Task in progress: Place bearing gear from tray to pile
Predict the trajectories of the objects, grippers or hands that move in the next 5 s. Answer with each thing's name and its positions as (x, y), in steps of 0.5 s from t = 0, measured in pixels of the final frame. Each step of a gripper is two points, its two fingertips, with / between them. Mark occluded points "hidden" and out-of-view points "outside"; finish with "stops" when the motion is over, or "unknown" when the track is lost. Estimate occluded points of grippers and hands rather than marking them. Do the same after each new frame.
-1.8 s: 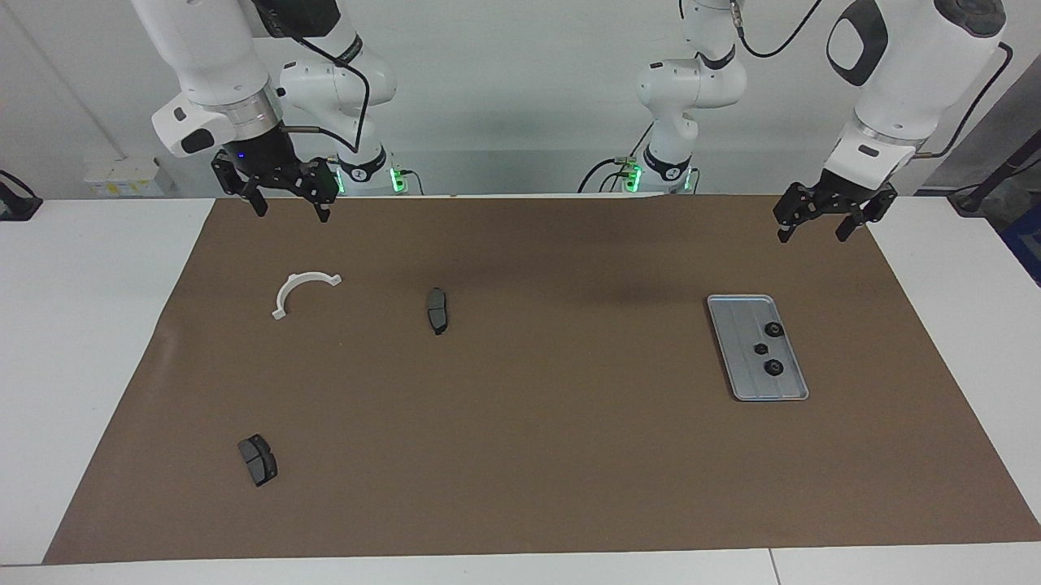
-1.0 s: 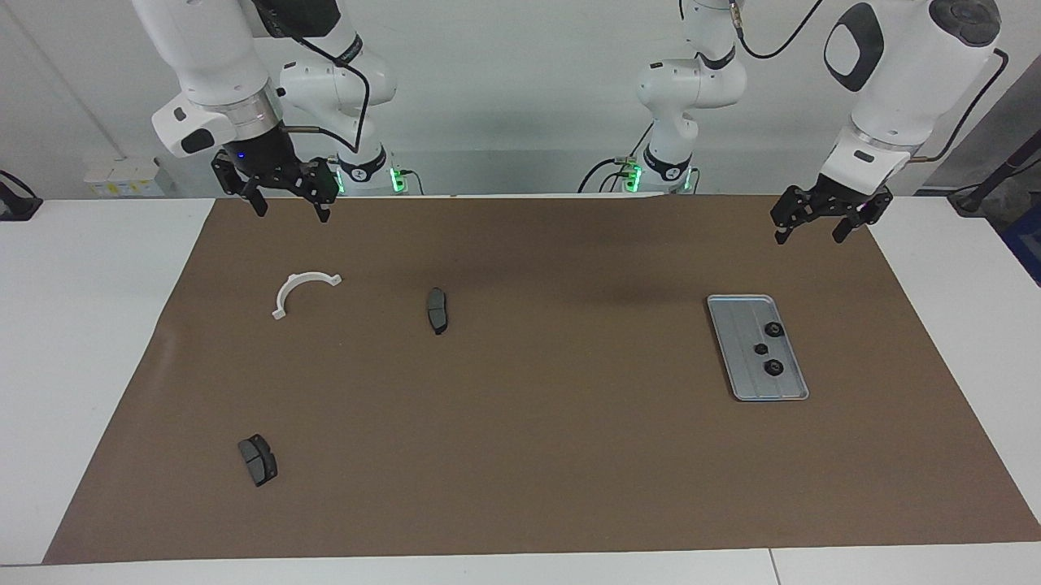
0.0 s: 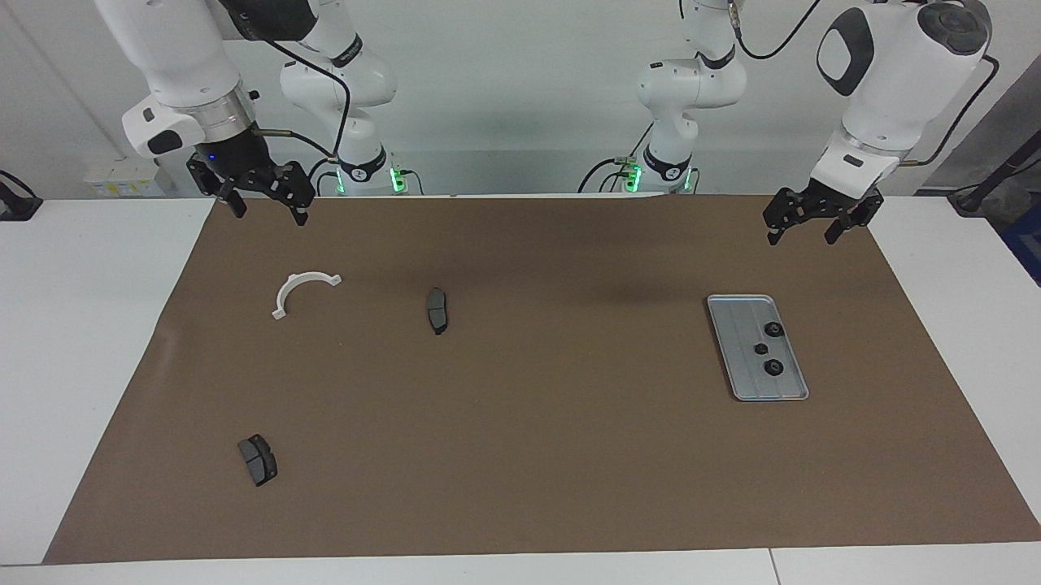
small black bearing gear: (761, 348) (761, 348) (761, 348) (761, 348) (761, 348) (761, 349) (764, 356) (694, 355) (601, 341) (556, 330) (551, 332)
robot's left gripper: (772, 246)/(825, 245) (771, 298)/(819, 294) (752, 348)/(795, 344) (756, 354)/(782, 352) (756, 354)/(778, 352) (757, 358)/(775, 356) (762, 360)/(772, 358) (747, 370)/(758, 369) (592, 346)/(602, 345) (532, 325)/(560, 322) (630, 367)/(669, 354)
robot's right gripper: (241, 214)/(299, 220) (241, 216)/(299, 221) (246, 219)/(303, 224) (249, 218)/(306, 224) (249, 219)/(306, 224) (249, 219)/(306, 224) (248, 219)/(305, 224) (248, 219)/(306, 224) (249, 219)/(306, 224) (249, 221)/(306, 226) (290, 241)/(349, 241)

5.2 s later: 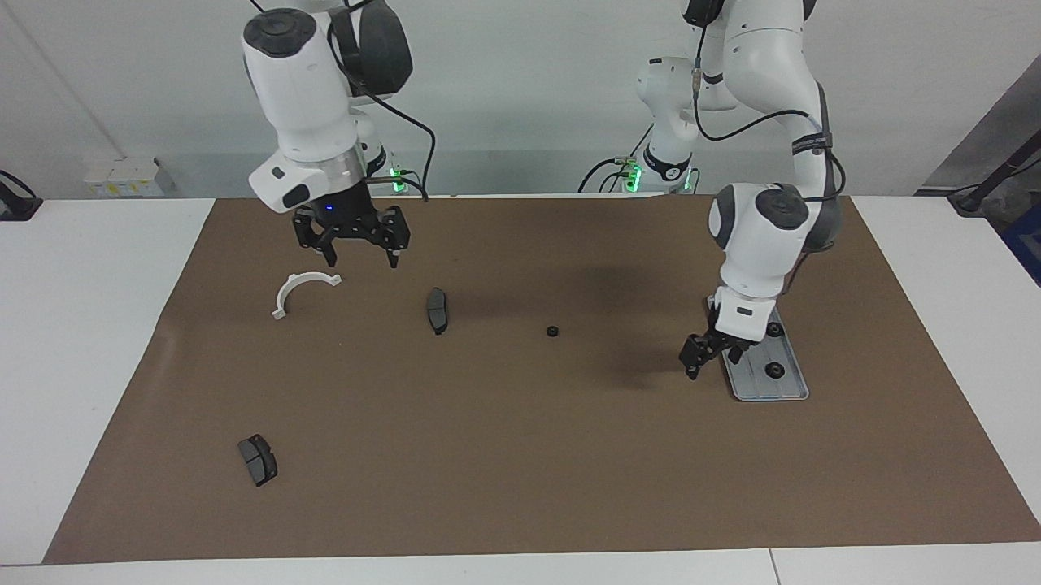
large black bearing gear: (774, 370) (774, 370) (774, 370) (774, 370) (774, 370) (764, 376) (712, 378) (661, 375) (650, 374) stops
robot's left gripper: (696, 377)/(734, 363) (773, 369)/(812, 360) (769, 373)/(801, 367) (764, 374)/(791, 369) (770, 374)/(785, 371) (766, 379)/(781, 375) (705, 384)/(721, 380) (636, 375)/(651, 371) (642, 378)/(657, 373) stops
robot's right gripper: (336, 262)/(393, 263) (447, 291)/(498, 293) (507, 309)/(554, 312) (533, 328)/(577, 329) (530, 335)/(573, 336) (531, 335)/(573, 336) (535, 339)/(569, 340) (552, 341)/(553, 341) (542, 339)/(565, 339) (539, 329)/(564, 330) (538, 328)/(549, 328)

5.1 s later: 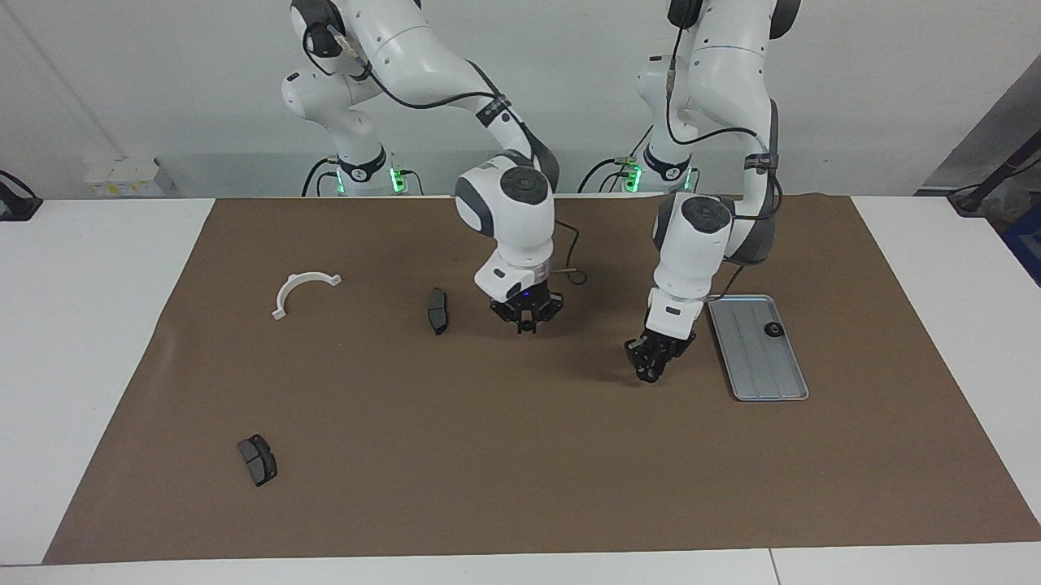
small black bearing gear: (527, 325) (441, 347) (365, 364) (319, 371) stops
large black bearing gear: (649, 375) (599, 360) (557, 347) (551, 348) (551, 348) (551, 348) (551, 348) (551, 348) (551, 348) (551, 348) (506, 354)
robot's left gripper: (643, 379)/(658, 375) (571, 359)/(587, 356) (538, 346)/(565, 343) (569, 366)/(605, 354) (664, 392)/(694, 374) (720, 379)/(750, 366) (757, 361)/(785, 353) (769, 348)/(799, 345) (764, 339)/(794, 337) stops
robot's right gripper: (519, 331)/(530, 331) (422, 356)/(434, 356) (324, 372)/(336, 372) (297, 373)/(318, 375) (338, 370)/(385, 372) (445, 345)/(492, 348) (504, 341)/(549, 344) (521, 339)/(565, 341) (532, 344)/(570, 344) (545, 346)/(560, 346) (505, 362)/(521, 364)

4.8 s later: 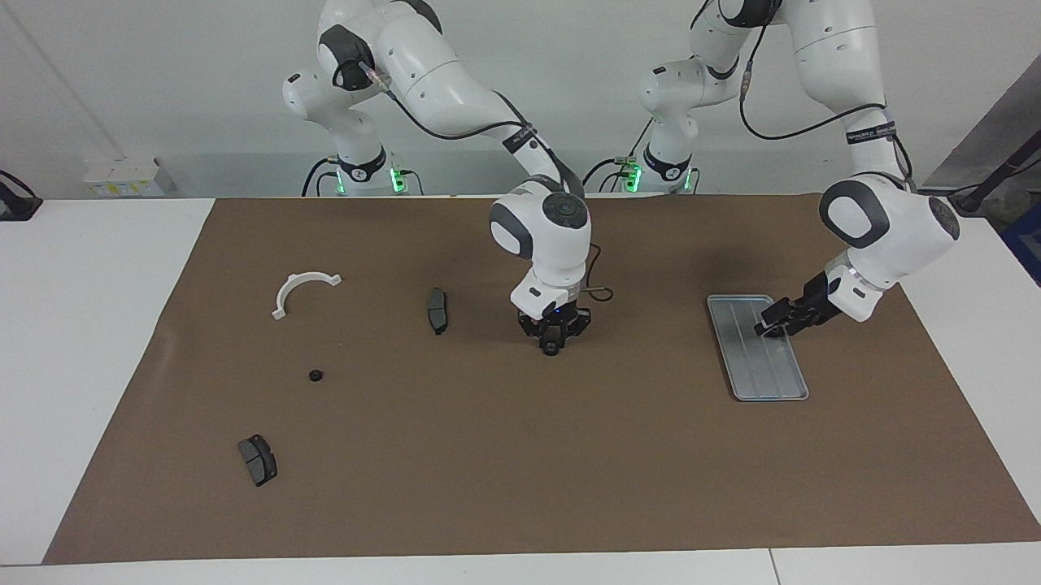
large black bearing gear: (551, 348) (450, 362) (405, 348) (357, 339) stops
large black bearing gear: (774, 328) (768, 330) (766, 330) (764, 332) (729, 338) (613, 332) (568, 328) (558, 327) stops
robot's left gripper: (764, 330)/(795, 331) (749, 336)/(781, 334) (748, 334)/(778, 332) (757, 336)/(771, 335) (731, 351)/(746, 348) (600, 334)/(615, 332) (551, 327)/(581, 323) (620, 355)/(661, 344) (739, 343)/(782, 333) (758, 300)/(805, 293) (710, 279)/(762, 276)
robot's right gripper: (536, 355)/(551, 356) (443, 357)/(459, 358) (365, 337)/(381, 337) (347, 334)/(363, 334) (329, 333)/(374, 332) (314, 333)/(365, 332) (355, 333)/(405, 331) (429, 331)/(478, 333) (505, 331)/(551, 334) (536, 332)/(579, 334) (541, 327)/(579, 328)

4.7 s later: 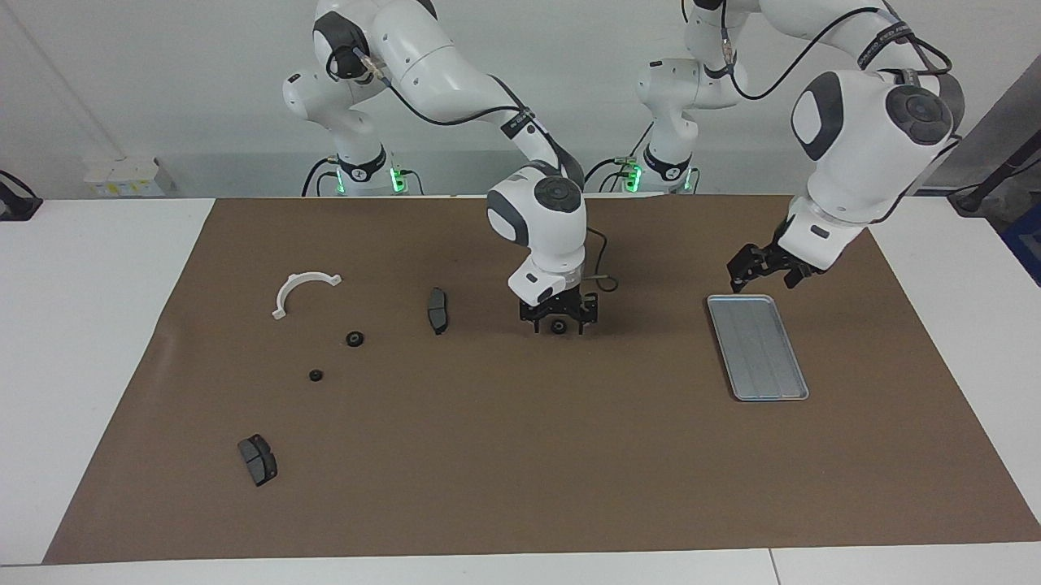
large black bearing gear: (558, 327) (558, 327) (558, 327) (552, 331) (530, 342) (443, 363) (358, 388) (341, 412) (340, 425) stops
robot's left gripper: (742, 287)/(791, 283) (709, 282)/(761, 278) (737, 292)/(787, 284) (772, 292)/(819, 281) stops
robot's right gripper: (539, 330)/(580, 331) (542, 326)/(578, 327) (545, 328)/(576, 328) (551, 331)/(567, 331) (526, 347)/(543, 348) (427, 360)/(446, 361) (345, 390)/(363, 391) (330, 416)/(348, 418) (329, 426)/(349, 428) (301, 407)/(352, 410) (281, 316)/(338, 318)

